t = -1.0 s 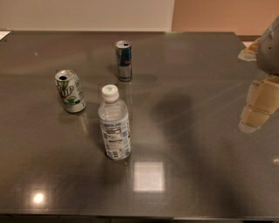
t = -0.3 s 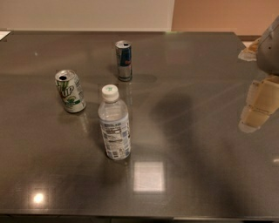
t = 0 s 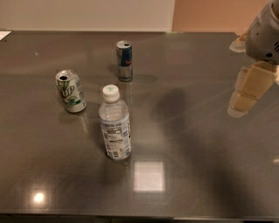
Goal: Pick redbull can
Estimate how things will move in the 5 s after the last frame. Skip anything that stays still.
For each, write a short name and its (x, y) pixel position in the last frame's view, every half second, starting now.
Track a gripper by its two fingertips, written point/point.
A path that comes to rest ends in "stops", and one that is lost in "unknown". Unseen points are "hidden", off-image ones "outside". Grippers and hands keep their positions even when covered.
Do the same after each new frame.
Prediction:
robot gripper: (235, 114)/(232, 47) (211, 88)/(216, 34) (186, 68)/(198, 25) (166, 64)/(177, 28) (149, 61)/(160, 31) (134, 60)/(145, 33) (124, 61)/(134, 36) (116, 63)/(126, 39) (109, 64)/(119, 42) (114, 62)/(120, 47) (121, 58)/(123, 51)

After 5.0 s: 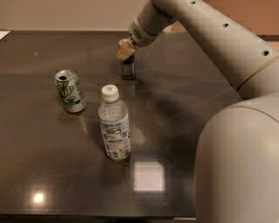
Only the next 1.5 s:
blue and silver Red Bull can: (127, 59) (130, 57) (132, 53) (129, 49)
robot gripper: (121, 58)/(123, 51) (124, 57)/(127, 49) (127, 54)/(129, 45) (126, 51)/(127, 41)

